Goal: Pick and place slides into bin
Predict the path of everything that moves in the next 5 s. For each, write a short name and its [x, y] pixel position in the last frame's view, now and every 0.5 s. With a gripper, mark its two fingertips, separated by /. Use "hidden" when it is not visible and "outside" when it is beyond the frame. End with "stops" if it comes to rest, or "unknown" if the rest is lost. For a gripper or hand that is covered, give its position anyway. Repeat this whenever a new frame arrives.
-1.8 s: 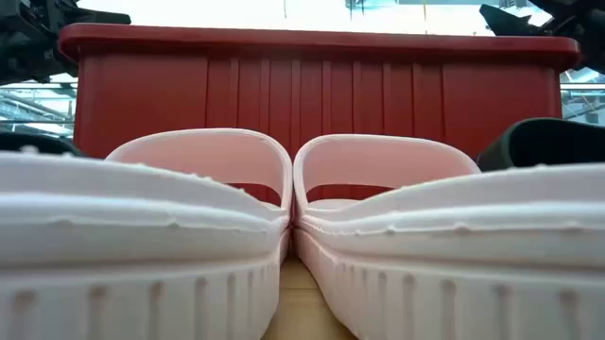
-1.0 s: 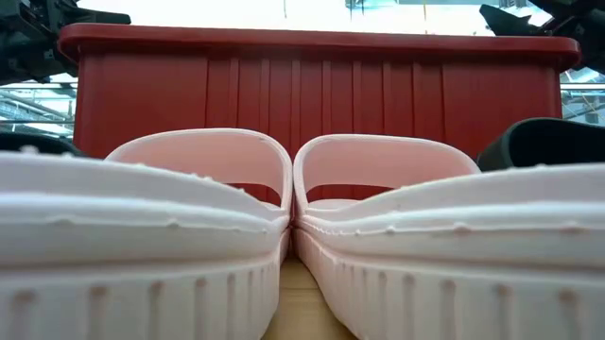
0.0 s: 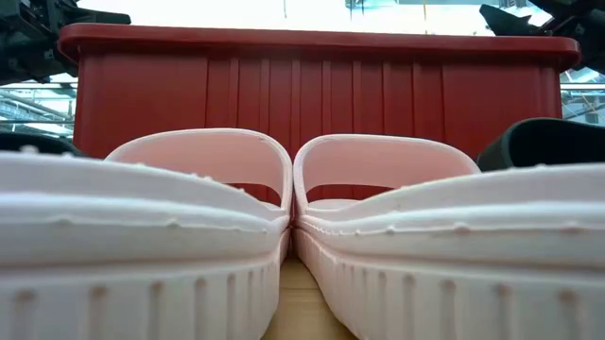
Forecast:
left gripper: [130, 19]/[95, 72] [130, 19]/[95, 72] [130, 19]/[95, 72] [130, 19]/[95, 72] [127, 13]/[91, 61] [124, 6]/[87, 48] [110, 8]/[69, 34] [87, 24]/[41, 39] [103, 19]/[19, 33] outside outside
right gripper: [481, 7]/[531, 16] [481, 7]/[531, 16] [481, 7]/[531, 16] [481, 7]/[531, 16] [490, 16]/[530, 23] [501, 29]/[529, 32] [510, 39]/[527, 40] [514, 40]/[533, 41] outside outside outside

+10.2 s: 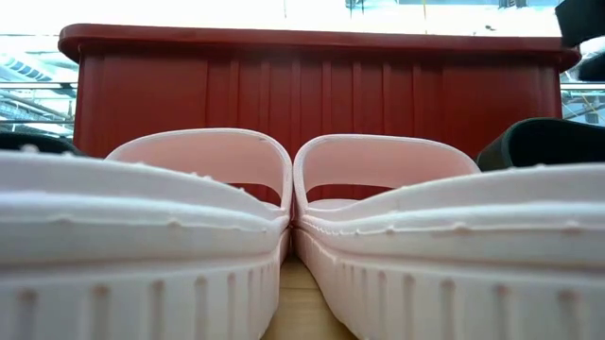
black slide sandal: [594, 36] hidden hidden hidden hidden hidden [352, 2] [410, 32] [418, 71] hidden hidden
right gripper: outside outside outside outside outside outside outside outside [396, 73]/[429, 73] [392, 103]/[425, 103] [388, 119]/[421, 119]

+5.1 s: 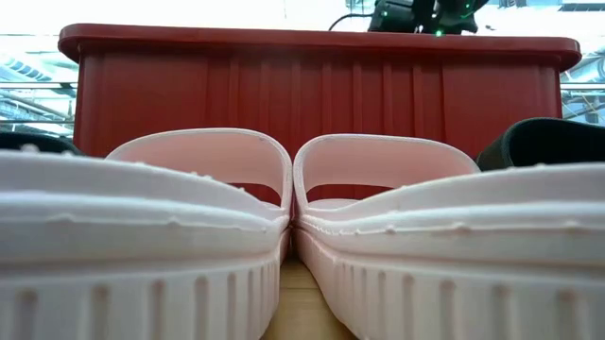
right gripper: [388, 123]/[421, 123] [378, 142]/[411, 142] [373, 156]/[406, 156] [373, 165]/[406, 165] [366, 165]/[414, 165] [354, 165]/[425, 165] [354, 162]/[425, 162] [354, 137]/[430, 137] [363, 82]/[438, 82] [369, 49]/[437, 49] outside

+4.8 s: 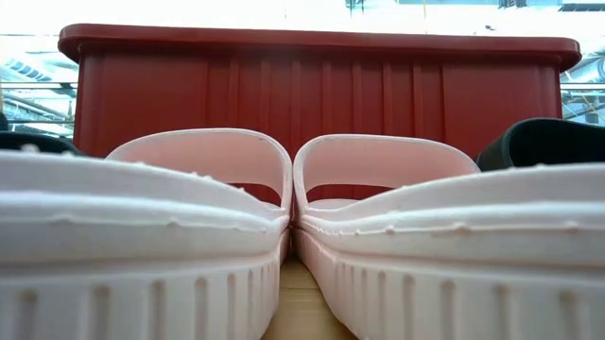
black slide sandal: [560, 162] [560, 162] [560, 162] [560, 162] [560, 162] [560, 162] [558, 162] [554, 158] [549, 131] hidden hidden
right gripper: outside outside outside outside outside [504, 59]/[603, 40] [494, 121]/[578, 127] [493, 161]/[553, 167] [503, 135]/[552, 140] outside outside

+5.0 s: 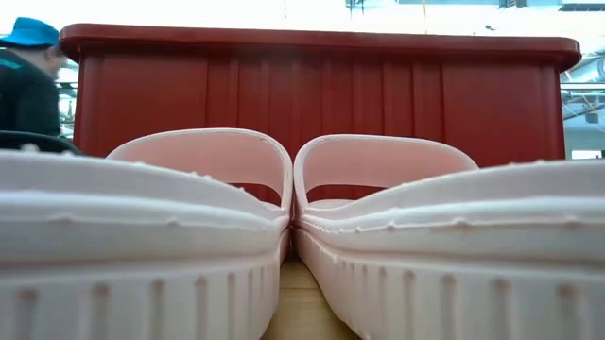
black slide sandal: hidden hidden hidden [365, 2] [403, 48] hidden hidden hidden hidden hidden hidden
right gripper: outside outside outside outside [392, 66]/[425, 66] [390, 92]/[423, 92] [386, 123]/[420, 123] [381, 135]/[414, 135] [378, 142]/[412, 142] stops

